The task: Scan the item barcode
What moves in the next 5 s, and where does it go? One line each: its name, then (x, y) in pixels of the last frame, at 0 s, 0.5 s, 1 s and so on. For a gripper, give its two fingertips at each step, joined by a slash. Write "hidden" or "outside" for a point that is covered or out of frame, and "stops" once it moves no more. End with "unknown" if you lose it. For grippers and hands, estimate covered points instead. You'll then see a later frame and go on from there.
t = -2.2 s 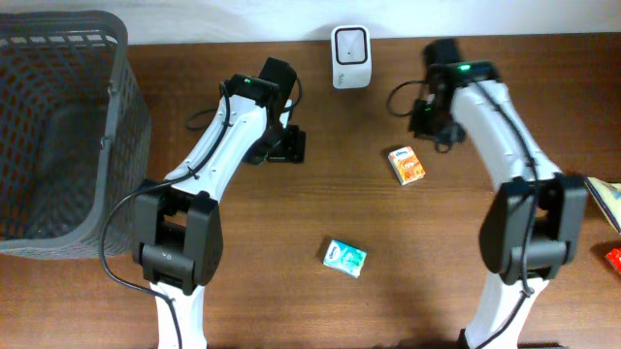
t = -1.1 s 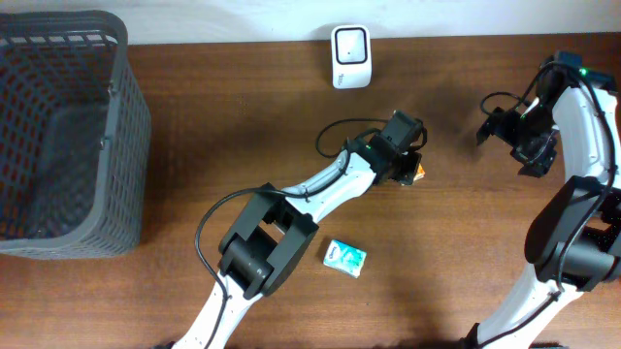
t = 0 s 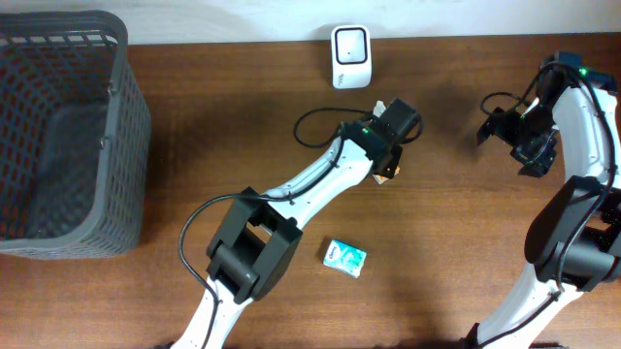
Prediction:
orange tissue pack: (384, 166) (384, 166) (383, 165) (383, 164) (382, 163) (386, 162) (391, 160) (391, 160) (391, 160) (399, 157) (413, 152)
robot's left gripper: (373, 156)/(373, 156) (376, 158)/(376, 158) (373, 164)/(373, 164) (368, 170)/(368, 170) (367, 173)/(367, 173) (353, 167)/(353, 167) (288, 133)/(333, 137) (244, 144)/(289, 145) (234, 149)/(279, 148) stops
robot's right gripper: (480, 144)/(519, 171) (480, 144)/(519, 171) (480, 144)/(519, 171) (480, 144)/(519, 171) (480, 144)/(519, 171) (480, 144)/(519, 171) (478, 139)/(515, 166) (398, 140)/(429, 151) (394, 152)/(416, 153) (395, 156)/(407, 156) (403, 166)/(403, 166)

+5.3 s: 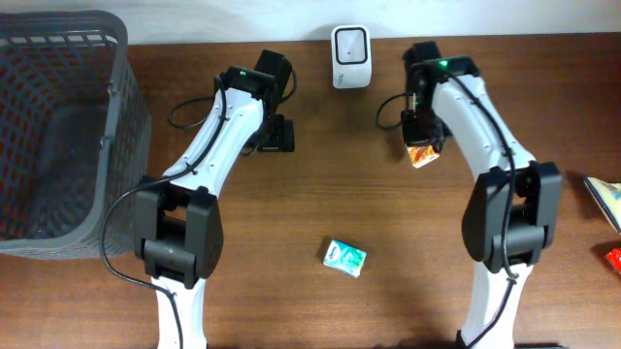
orange tissue pack: (421, 149) (423, 154) (421, 162) hidden hidden hidden (411, 165) stops
robot's left gripper: (234, 149)/(279, 148) (234, 149)/(279, 148) (234, 148)/(279, 148) (234, 148)/(279, 148) (234, 148)/(279, 148) (234, 148)/(279, 148) (234, 148)/(279, 147) (251, 153)/(295, 149) (287, 158)/(331, 158) (288, 161)/(332, 163) (308, 163)/(352, 169)
robot's right gripper: (430, 142)/(430, 142) (441, 146)/(441, 146) (427, 154)/(428, 154) (417, 153)/(417, 152) (413, 154)/(413, 154) (404, 164)/(410, 163) (387, 112)/(435, 116) (488, 101)/(539, 115) (517, 105)/(568, 123) stops

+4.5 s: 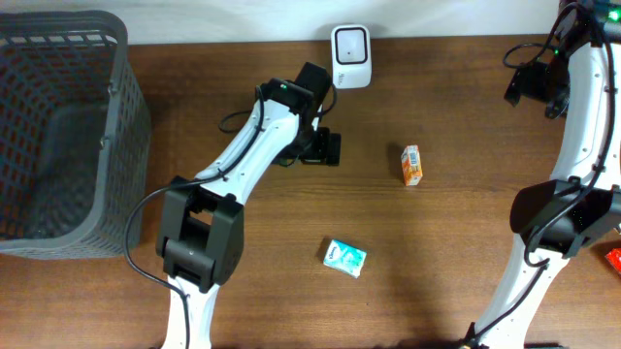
orange tissue pack: (411, 165) (411, 165) (411, 165) hidden hidden hidden hidden hidden hidden (359, 148) (357, 148)
robot's left gripper: (288, 161)/(332, 163) (308, 163)/(352, 169) (331, 159)/(374, 166) (380, 157)/(424, 168) (389, 167)/(434, 174) (395, 173)/(438, 182) (396, 165)/(438, 173) (405, 174)/(413, 175) (383, 145)/(386, 145) (347, 163)/(366, 156) (307, 127)/(342, 125)

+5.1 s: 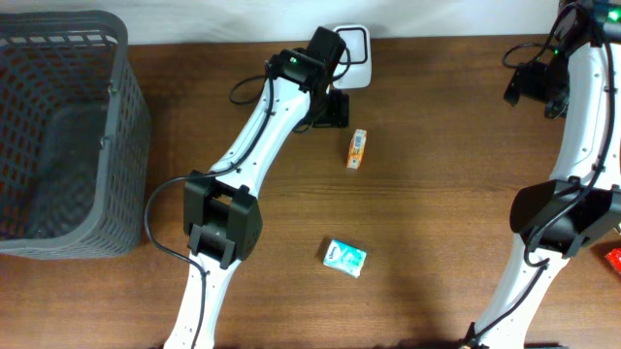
orange tissue pack: (357, 148) (354, 148) (334, 146) (334, 146) (334, 146) (334, 146) (334, 146) (333, 146) (337, 137) (374, 91) hidden
robot's left gripper: (305, 122)/(340, 121) (372, 138)/(373, 138) (333, 133)/(333, 133) (256, 98)/(300, 107) (224, 107)/(270, 111) (215, 118)/(261, 119) (211, 118)/(256, 119) (211, 119)/(256, 119) (210, 118)/(255, 119) (208, 116)/(253, 117) (189, 119)/(234, 115)
robot's right gripper: (517, 105)/(568, 122) (517, 105)/(568, 122) (517, 105)/(568, 122) (517, 105)/(568, 122) (513, 80)/(561, 101) (403, 113)/(428, 124) (339, 140)/(356, 149) (340, 145)/(354, 153) (342, 147)/(343, 147) (387, 70)/(387, 70) (381, 32)/(381, 32)

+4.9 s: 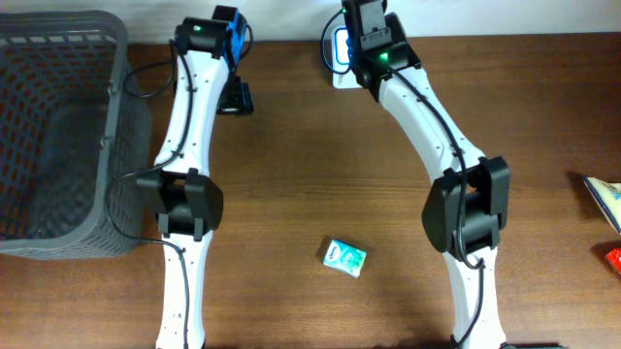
teal tissue pack: (344, 258) (344, 258) (344, 258) (344, 258) (344, 258) (344, 258) (344, 258) (344, 258) (347, 258) (357, 254) (357, 254)
robot's left gripper: (192, 118)/(237, 116) (190, 119)/(236, 116) (190, 119)/(236, 115) (198, 121)/(243, 116) (209, 124)/(253, 117) (227, 124)/(272, 122) (256, 159)/(305, 164) (302, 249)/(345, 259) (326, 264)/(357, 263) (338, 195)/(368, 196) (311, 236)/(344, 234)
robot's right gripper: (384, 30)/(384, 30) (357, 36)/(357, 36) (371, 38)/(371, 38) (516, 56)/(516, 56) outside (575, 140)/(592, 159) (552, 121)/(591, 159) stops

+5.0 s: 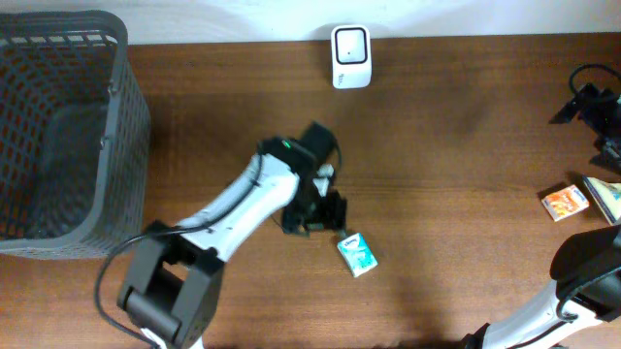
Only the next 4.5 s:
teal tissue pack: (357, 254) (357, 254) (359, 252) (364, 249) (368, 245) (334, 137) (337, 150) (337, 150) hidden (337, 150)
robot's left gripper: (311, 236)/(344, 234) (334, 259)/(359, 253) (349, 261)/(369, 254) (352, 251)/(361, 247) (360, 242)/(361, 242) (327, 136)/(328, 136) (309, 142)/(343, 147) (307, 131)/(332, 134) (346, 135)/(368, 149) (339, 144)/(357, 156)

